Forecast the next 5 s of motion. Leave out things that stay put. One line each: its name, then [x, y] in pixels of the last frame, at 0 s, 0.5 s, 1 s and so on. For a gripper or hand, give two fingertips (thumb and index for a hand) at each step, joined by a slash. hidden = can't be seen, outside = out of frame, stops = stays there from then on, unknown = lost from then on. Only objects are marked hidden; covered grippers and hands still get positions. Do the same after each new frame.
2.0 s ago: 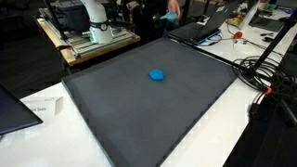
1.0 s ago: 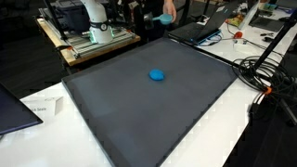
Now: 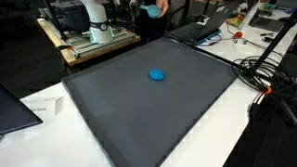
light blue scoop: [152, 11] [149, 13] [148, 13] [148, 13] [152, 17] [161, 21] [171, 25] [181, 29] [184, 36] [185, 38] [187, 47]
human hand: [158, 9]/[158, 17] [156, 10]/[155, 20] [155, 11]/[154, 20] [153, 19]/[151, 25] [172, 20]/[174, 23] [175, 16]/[177, 18] [175, 12]/[177, 14] [175, 8]/[177, 9] outside outside outside
gripper: [128, 12]/[137, 1] [130, 11]/[135, 3] [129, 11]/[134, 3] [129, 11]/[135, 3] [133, 13]/[140, 6] [134, 17]/[142, 13] [138, 18]/[146, 14] [163, 25]/[168, 22] [167, 31]/[171, 29] [167, 33]/[171, 31] [169, 42]/[173, 40]

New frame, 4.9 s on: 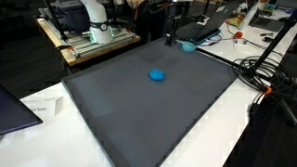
light blue scoop: [187, 46] [188, 55] [189, 64] [191, 68] [192, 70] [194, 72] [196, 71] [196, 71] [192, 72] [186, 76] [182, 75]
gripper: [169, 41]/[173, 38] [172, 52]/[175, 50] [172, 59]/[175, 57] [173, 63]/[176, 61] [174, 63]/[179, 60] [175, 63]/[181, 60] [176, 62]/[183, 58] [174, 61]/[182, 56] [173, 62]/[181, 56] [167, 64]/[176, 59] [163, 62]/[174, 56]

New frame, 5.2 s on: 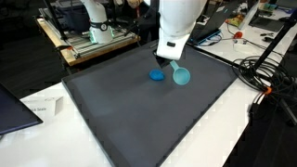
light blue scoop: [180, 74] [177, 71] [174, 64] [173, 65] [178, 76] [175, 74] [172, 73] [168, 72] [164, 70] [167, 64] [170, 59]
gripper: [161, 60]/[172, 54] [155, 59]/[166, 50] [150, 58]/[158, 48] [149, 60]/[157, 49] [154, 73]/[160, 62] [157, 79]/[162, 68] [152, 77]/[157, 66] [144, 73]/[150, 63] [143, 72]/[148, 63] [147, 67]/[152, 59] [152, 62]/[157, 55]

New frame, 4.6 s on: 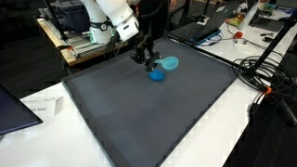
light blue scoop: [168, 63] [171, 58] [175, 54] [175, 54] [174, 56] [172, 57] [170, 54] [164, 54] [158, 53] [156, 54] [155, 56]
gripper: [148, 66]/[153, 58] [152, 61]/[158, 54] [156, 58]/[161, 52] [158, 58]/[162, 52] [155, 59]/[158, 55] [153, 59]/[155, 55] [153, 51]/[156, 47] [144, 48]/[148, 44] [136, 50]/[141, 45] [136, 50]/[140, 45] [134, 53]/[139, 48]

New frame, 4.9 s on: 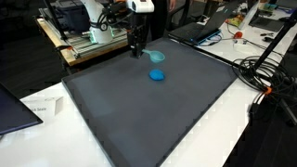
light blue scoop: [155, 56] [154, 60] [154, 64] [154, 68] stops
gripper: [134, 52]/[139, 47] [133, 57]/[137, 52] [133, 61]/[138, 56] [136, 64]/[140, 58] [136, 66]/[140, 60] [135, 69]/[138, 63] [134, 69]/[137, 64] stops

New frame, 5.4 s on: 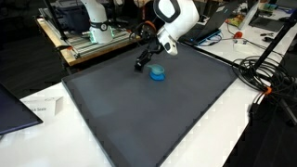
light blue scoop: [156, 69] [157, 70] [158, 70] [159, 71] [160, 71] [163, 72] [169, 67] [179, 63] [187, 62] [190, 64] [190, 65]
gripper: [136, 67]/[138, 62] [137, 67]/[139, 62] [138, 68]/[140, 63] [139, 69]/[140, 64] [139, 69]/[141, 64] [143, 69]/[144, 64] [146, 65]/[148, 60] [156, 61]/[159, 56] [164, 64]/[169, 58] [168, 69]/[172, 63] [170, 70]/[173, 64]

